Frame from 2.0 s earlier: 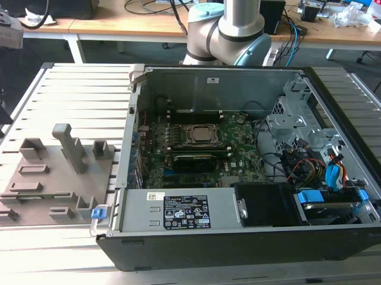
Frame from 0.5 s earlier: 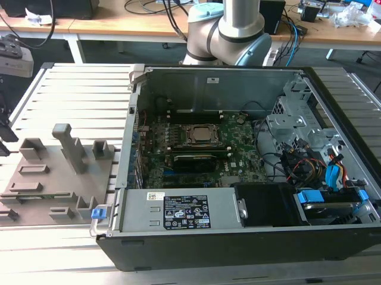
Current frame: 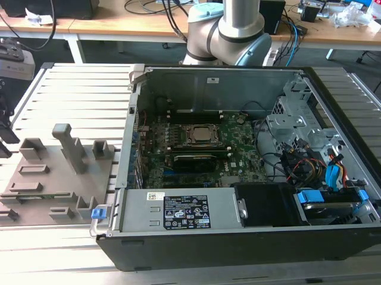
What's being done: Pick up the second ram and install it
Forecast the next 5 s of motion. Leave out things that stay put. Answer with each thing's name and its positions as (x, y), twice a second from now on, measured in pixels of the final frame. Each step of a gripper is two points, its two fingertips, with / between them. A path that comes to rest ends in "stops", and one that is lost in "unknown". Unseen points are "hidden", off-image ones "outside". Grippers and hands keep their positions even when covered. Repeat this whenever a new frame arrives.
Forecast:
black robot gripper: (18, 142)/(10, 156) (19, 144)/(11, 159) (21, 147)/(14, 162) (23, 149)/(15, 163) (24, 151)/(17, 166) (26, 153)/(19, 168) (27, 155)/(20, 169) (29, 157)/(22, 171) (30, 159)/(23, 173) (31, 161)/(25, 174) (33, 163)/(26, 176)

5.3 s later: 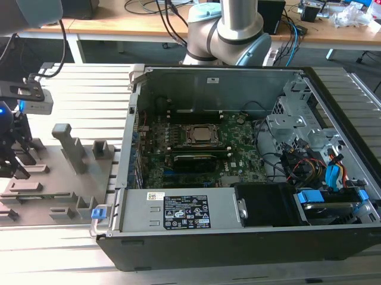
black robot gripper: (33, 164)/(27, 178) (34, 168)/(27, 182) (35, 172)/(28, 186) (37, 175)/(31, 189) (39, 178)/(33, 191) (41, 181)/(35, 194) (43, 183)/(37, 197) (45, 185)/(39, 198) (45, 187)/(39, 200) (44, 189)/(39, 202) (43, 191)/(39, 201)

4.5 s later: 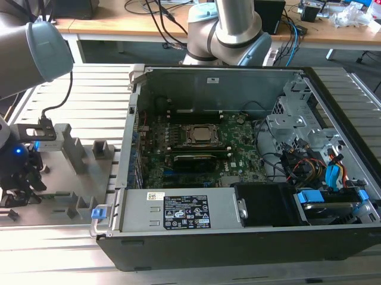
green RAM stick: (36, 197) (36, 197) (36, 196) (36, 196) (36, 195) (35, 193) (33, 191) (32, 189) (30, 187) (29, 184) (27, 182)
black robot gripper: (44, 189)/(39, 202) (43, 191)/(39, 201) (42, 193)/(40, 199) (42, 194)/(40, 197) (41, 193)/(40, 196) (40, 192)/(39, 195) (39, 189)/(37, 192) (37, 188)/(36, 191) (36, 185)/(35, 188) (34, 182)/(33, 185) (32, 180)/(30, 183)

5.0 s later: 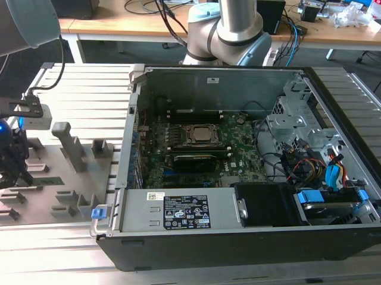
green RAM stick: (27, 182) (25, 180) (24, 178) (22, 176) (21, 174) (20, 171) (18, 169) (15, 166) (13, 162) (10, 159) (7, 155)
black robot gripper: (32, 180)/(30, 183) (30, 178)/(29, 181) (28, 176)/(27, 179) (27, 174)/(25, 177) (25, 172)/(24, 175) (23, 170)/(22, 173) (20, 167)/(19, 170) (18, 164)/(17, 167) (15, 160)/(14, 163) (12, 157)/(11, 160) (9, 153)/(7, 156)

